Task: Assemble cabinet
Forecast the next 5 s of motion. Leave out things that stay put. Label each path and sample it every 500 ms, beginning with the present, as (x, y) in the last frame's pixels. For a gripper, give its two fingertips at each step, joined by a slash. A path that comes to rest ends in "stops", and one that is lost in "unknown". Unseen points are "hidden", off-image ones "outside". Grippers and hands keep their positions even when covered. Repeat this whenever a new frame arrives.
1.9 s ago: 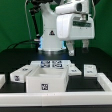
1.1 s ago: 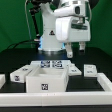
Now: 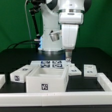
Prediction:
white cabinet body: (48, 79) (48, 79) (48, 79) (48, 79) (48, 79) (48, 78) (48, 78) (57, 79) (62, 80) (73, 81) (84, 81)
gripper: (68, 61)/(69, 57) (65, 63)/(66, 59) (60, 66)/(63, 62) (58, 73)/(61, 68) (61, 78)/(63, 72) (62, 75)/(62, 74) (62, 75)/(62, 75) (63, 75)/(63, 75) (69, 76)/(69, 75) (77, 77)/(77, 76) (88, 77)/(87, 77)

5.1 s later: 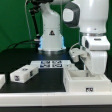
white cabinet door: (90, 71) (90, 71) (90, 71) (90, 71) (90, 71) (90, 71) (90, 71) (90, 71) (90, 71) (90, 67) (85, 62)
gripper: (89, 78)/(89, 77) (92, 78)/(92, 77) (91, 72)/(89, 69) (91, 61)/(88, 56) (90, 63)/(87, 58) (91, 66)/(90, 61) (90, 70)/(89, 64) (90, 70)/(89, 66) (89, 69)/(89, 68) (89, 66)/(89, 65) (85, 60)/(84, 60)

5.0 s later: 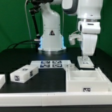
white cabinet door: (85, 62) (86, 63) (87, 64) (88, 64) (88, 65) (89, 65) (89, 66) (91, 69) (93, 73) (94, 75) (94, 76)
gripper: (85, 60)/(84, 60) (85, 62)/(84, 61) (86, 62)/(85, 61) (87, 62)/(87, 61) (87, 62)/(87, 62) (88, 63)/(87, 63) (88, 64)/(88, 63) (89, 67)/(88, 66) (91, 70)/(91, 70) (91, 73)/(91, 72) (91, 73)/(91, 72)

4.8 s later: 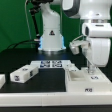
white cabinet door: (73, 70) (73, 70) (73, 70) (73, 70) (73, 70) (73, 70) (73, 70) (73, 70) (73, 70) (71, 65) (69, 61)
gripper: (91, 73)/(91, 73) (92, 70)/(89, 67) (95, 59)/(88, 54) (84, 57)/(79, 53) (78, 63)/(74, 57) (76, 67)/(69, 61) (75, 68)/(68, 62) (73, 68)/(70, 65) (72, 67)/(71, 66) (71, 63)/(71, 62) (70, 58)/(70, 58)

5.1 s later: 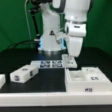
white cabinet door: (69, 61) (70, 61) (71, 61) (72, 61) (73, 62) (71, 64) (71, 64) (72, 65) (72, 65) stops
gripper: (70, 58)/(70, 58) (70, 58)/(70, 57) (71, 58)/(71, 57) (72, 58)/(72, 58) (73, 58)/(73, 58) (71, 61)/(71, 60) (71, 61)/(71, 61) (71, 62)/(71, 61) (72, 62)/(71, 61) (72, 62)/(71, 61) (73, 62)/(73, 61)

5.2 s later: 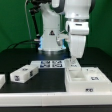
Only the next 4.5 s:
white cabinet door: (73, 65) (72, 65) (72, 66) (73, 67) (74, 69) (76, 73) (78, 75) stops
gripper: (73, 62)/(73, 61) (72, 62)/(72, 61) (72, 62)/(72, 62) (72, 62)/(72, 62) (73, 65)/(73, 64) (76, 69)/(75, 69) (77, 71)/(77, 71) (78, 73)/(78, 72) (78, 70)/(76, 66) (77, 58)/(75, 52)

